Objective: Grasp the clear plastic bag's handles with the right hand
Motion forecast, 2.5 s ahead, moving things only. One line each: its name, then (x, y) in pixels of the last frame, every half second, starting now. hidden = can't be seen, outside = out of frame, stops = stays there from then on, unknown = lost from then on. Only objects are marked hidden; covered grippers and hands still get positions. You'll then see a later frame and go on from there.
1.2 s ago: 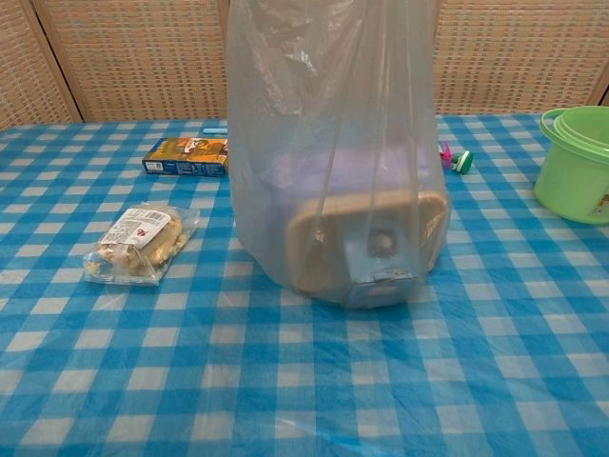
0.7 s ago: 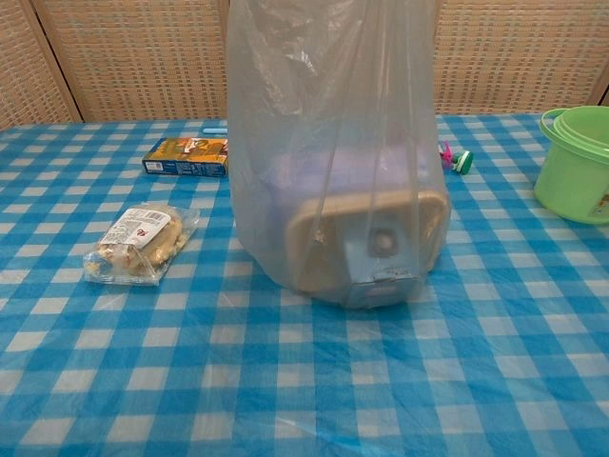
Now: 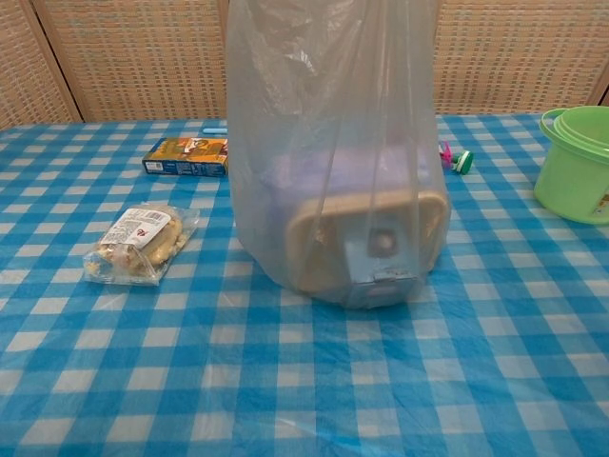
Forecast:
clear plastic bag filled with boxes: (337, 150) (336, 151) (331, 153) (318, 150) (324, 157) (326, 162)

